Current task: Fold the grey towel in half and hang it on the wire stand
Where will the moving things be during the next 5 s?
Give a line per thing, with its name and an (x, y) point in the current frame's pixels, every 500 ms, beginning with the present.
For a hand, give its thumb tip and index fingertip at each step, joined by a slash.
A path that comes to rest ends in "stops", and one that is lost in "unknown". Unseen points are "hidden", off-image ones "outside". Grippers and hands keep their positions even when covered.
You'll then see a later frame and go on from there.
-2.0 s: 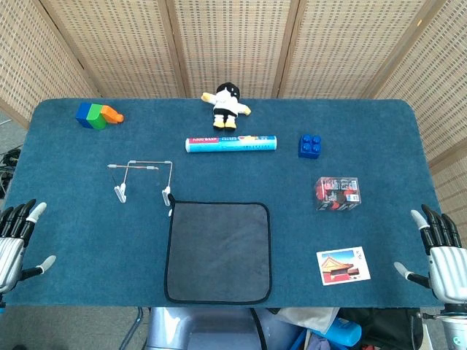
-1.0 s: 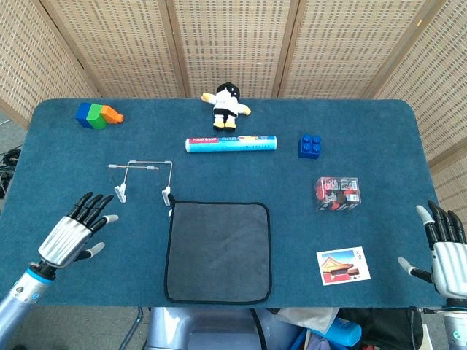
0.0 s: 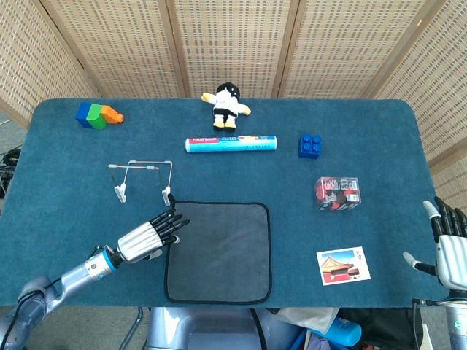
grey and blue towel: (218, 252) (218, 252) (218, 252) (218, 252) (218, 252) (219, 252) (220, 252) (221, 252) (225, 252) (232, 251) (240, 252)
left robot hand: (161, 252)/(177, 241) (165, 252)/(182, 241) (169, 252)/(184, 242) (168, 252)/(182, 244) (168, 251)/(179, 244) (171, 249)/(179, 245) (174, 248)/(179, 246) (177, 247)/(181, 245) (192, 246)/(197, 245) (223, 244)/(228, 242) (249, 244)/(254, 243)
right robot hand: (404, 254)/(425, 202) (407, 253)/(429, 202) (410, 253)/(434, 201) (411, 254)/(435, 201) (410, 254)/(434, 202) (410, 254)/(435, 202) (410, 255)/(435, 202) (410, 255)/(434, 203) (409, 255)/(433, 203) (409, 253)/(433, 202) (412, 252)/(437, 200)

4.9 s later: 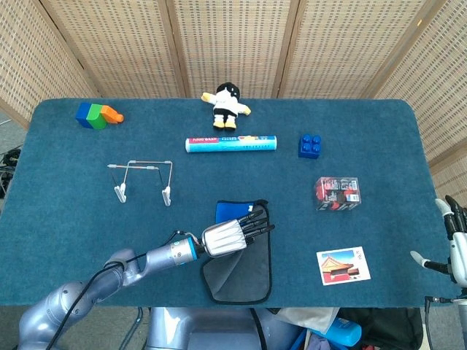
left robot hand: (246, 244)/(251, 242) (259, 246)/(265, 244) (266, 247)/(278, 243) (252, 246)/(280, 232) (216, 265)/(239, 257) (210, 274)/(232, 268) (214, 278)/(235, 272) (224, 278)/(235, 275) (237, 279)/(246, 278) (253, 289)/(277, 288) (264, 294)/(298, 290)

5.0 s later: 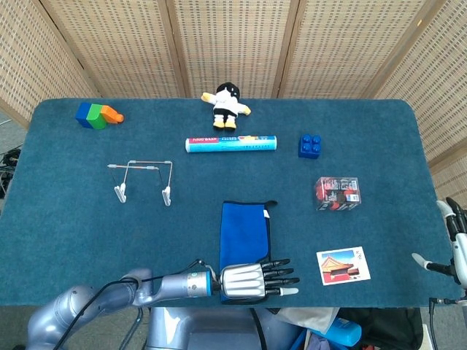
left robot hand: (264, 294)/(298, 291) (268, 290)/(307, 284) (273, 288)/(312, 281) (266, 273)/(306, 254) (238, 230)/(272, 197) (227, 213)/(255, 175) (225, 212)/(250, 174) (225, 213)/(250, 175) (225, 213)/(247, 180) (225, 212)/(238, 186) (225, 211)/(233, 192)
right robot hand: (413, 254)/(437, 202) (411, 255)/(436, 202) (411, 255)/(435, 203) (410, 256)/(433, 203) (408, 256)/(429, 203) (407, 256)/(427, 203) stops

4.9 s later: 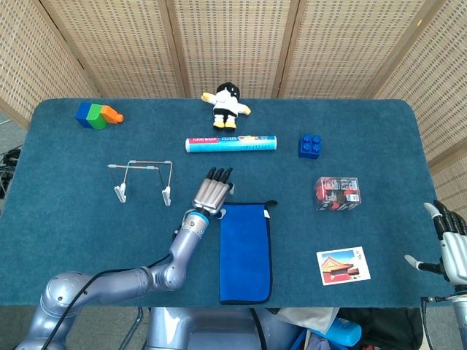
grey and blue towel: (245, 252) (245, 252) (245, 252) (245, 252) (245, 254) (245, 253) (244, 251) (238, 228) (221, 188) (188, 149) (142, 137)
left robot hand: (225, 211)/(233, 191) (226, 211)/(233, 195) (226, 212)/(231, 200) (225, 213)/(229, 204) (225, 215)/(228, 209) (224, 215)/(226, 210) (221, 213)/(224, 209) (218, 192)/(220, 188) (201, 162)/(202, 156) (163, 135)/(163, 128) (119, 126)/(117, 118)

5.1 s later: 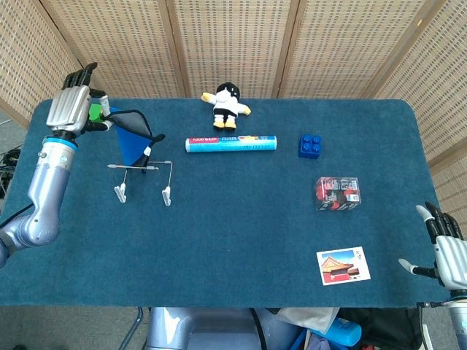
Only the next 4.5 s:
grey and blue towel: (133, 136) (134, 135) (130, 140) (137, 143) (136, 151) (130, 158) (128, 166) (129, 178) (133, 180) (137, 171)
left robot hand: (109, 125)/(107, 117) (107, 125)/(104, 117) (104, 129)/(100, 122) (112, 134)/(107, 127) (107, 149)/(102, 141) (100, 166)/(95, 158) (98, 183)/(93, 175) (96, 200)/(93, 192) (95, 212)/(97, 186) (96, 216)/(104, 161)
right robot hand: (400, 260)/(417, 206) (398, 260)/(414, 207) (395, 261)/(410, 207) (394, 261)/(408, 208) (394, 262)/(409, 208) (395, 263)/(410, 209) stops

